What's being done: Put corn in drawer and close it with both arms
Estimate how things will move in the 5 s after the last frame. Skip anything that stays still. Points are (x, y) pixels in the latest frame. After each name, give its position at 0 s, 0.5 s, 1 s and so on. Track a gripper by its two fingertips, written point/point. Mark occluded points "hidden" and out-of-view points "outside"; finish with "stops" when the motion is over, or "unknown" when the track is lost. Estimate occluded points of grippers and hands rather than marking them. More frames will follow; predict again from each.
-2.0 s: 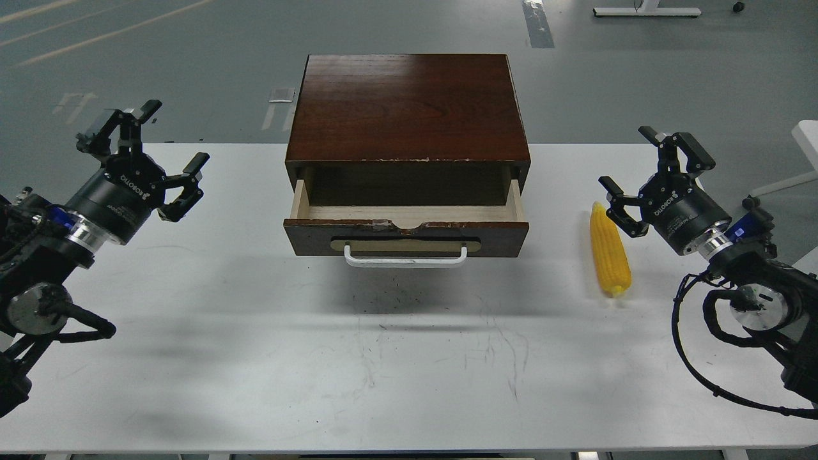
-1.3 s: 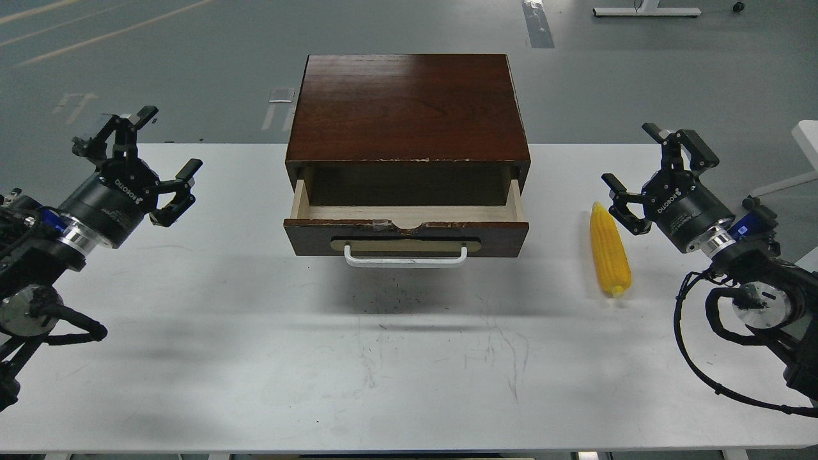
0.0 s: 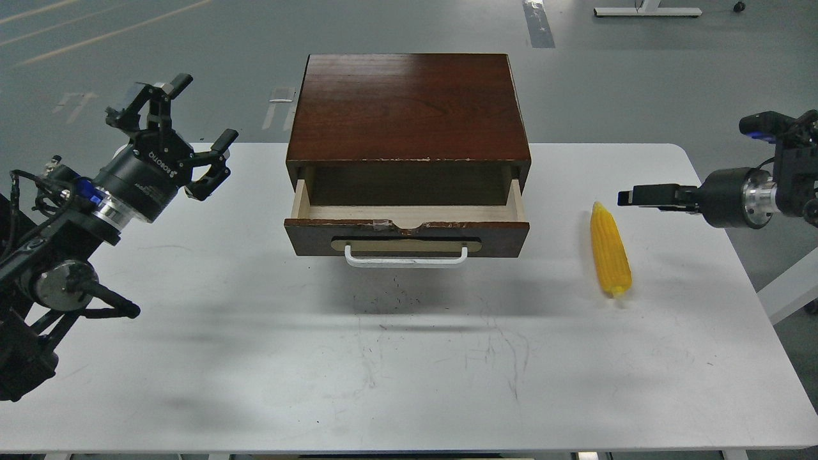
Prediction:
yellow corn cob: (610, 250) (610, 250) (609, 251) (608, 247) (615, 173) (537, 67) (436, 139) (401, 177) (405, 190) (416, 195) (428, 200)
robot's left gripper: (186, 75)/(231, 126) (185, 76)/(230, 126) (186, 76)/(230, 127) (186, 78)/(229, 129) (187, 78)/(229, 129) (176, 74)/(219, 125) (166, 69)/(210, 121) (163, 69)/(207, 121) (161, 68)/(206, 121) (160, 67)/(205, 120) (153, 65)/(198, 118)
robot's right gripper: (623, 203)/(663, 210) (608, 240)/(647, 241) (594, 255)/(629, 256) (601, 265)/(606, 265) (615, 172)/(620, 172) (533, 84)/(537, 80) (432, 146)/(433, 142) (429, 191)/(429, 187) (425, 209)/(426, 182) (426, 213)/(428, 174) (406, 182)/(423, 128)

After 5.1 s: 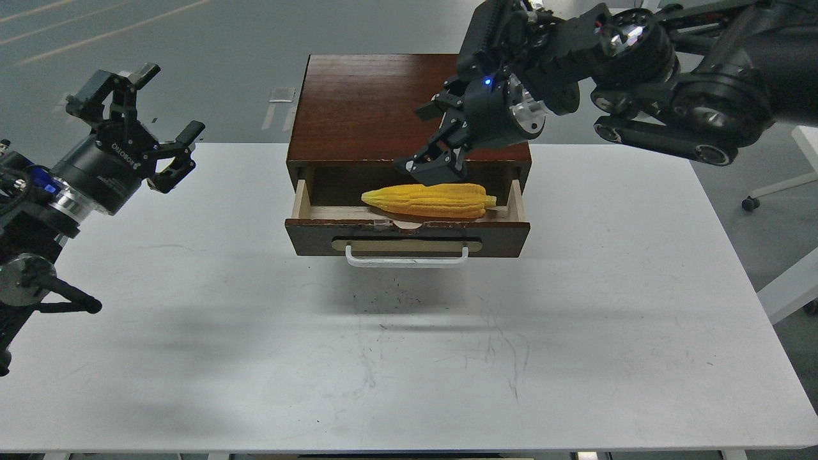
robot's left gripper: (152, 64)/(197, 117) (146, 51)/(192, 106) (155, 44)/(198, 100) (260, 22)/(260, 22) (436, 116)/(436, 116) (443, 264)/(443, 264) (439, 323)/(439, 323) (440, 287)/(440, 287) (417, 296)/(417, 296) (407, 314)/(407, 314) (406, 307)/(406, 307)
robot's right gripper: (405, 163)/(427, 112) (510, 17)/(534, 45) (709, 70)/(679, 122) (715, 144)/(688, 188) (739, 150)/(710, 194) (719, 150)/(691, 193) (720, 150)/(692, 193) (718, 155)/(692, 198) (718, 157)/(691, 200) stops

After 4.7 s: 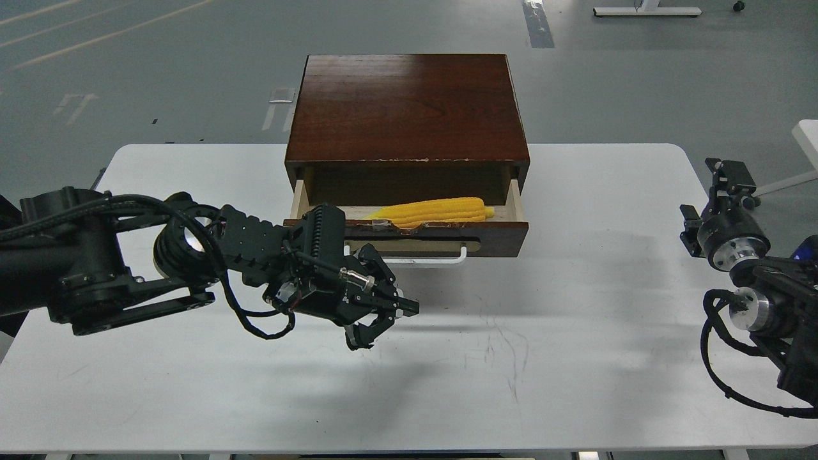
yellow corn cob: (432, 213) (432, 213) (432, 213) (433, 212) (433, 211) (431, 205) (430, 194) (429, 183) hidden hidden hidden
wooden drawer with white handle: (406, 221) (406, 221) (406, 221) (407, 220) (408, 218) (407, 212) (406, 201) (406, 189) (406, 178) (406, 171) (406, 171)
robot's left gripper: (409, 317)/(409, 317) (412, 292)/(412, 292) (411, 280)/(411, 280) (409, 276)/(409, 276) (411, 270)/(411, 270) (406, 258)/(406, 258) (399, 241)/(399, 241) (396, 233)/(396, 233) (387, 221)/(387, 221) (383, 212)/(383, 212) (381, 209)/(381, 209)
robot's right gripper: (717, 163)/(691, 206) (717, 165)/(691, 207) (716, 170)/(691, 212) (716, 175)/(691, 217) (716, 177)/(691, 219) (715, 180)/(691, 221) (715, 186)/(691, 227) (715, 189)/(691, 230) (716, 193)/(691, 234) (710, 198)/(686, 239) (710, 202)/(686, 243)

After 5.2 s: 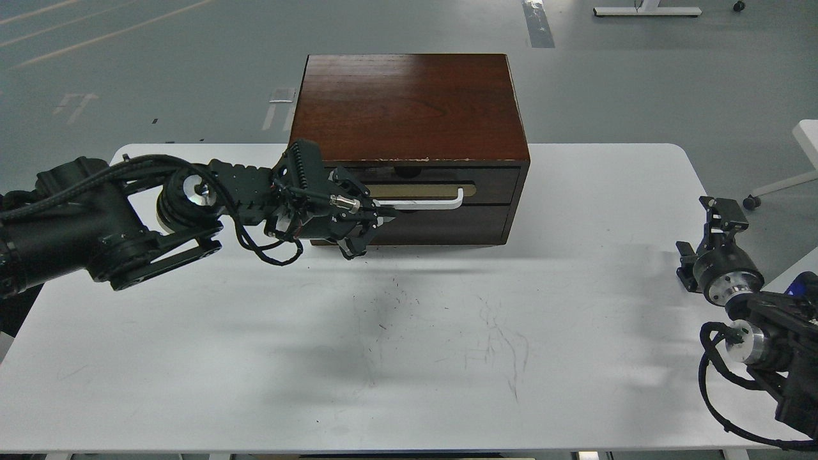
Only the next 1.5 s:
robot's left gripper: (388, 224)/(388, 224) (399, 259)/(393, 234) (346, 53)/(331, 90) (214, 53)/(244, 113)
robot's right gripper: (710, 202)/(686, 243) (709, 193)/(685, 234) (709, 138)/(678, 181) (676, 95)/(634, 140)

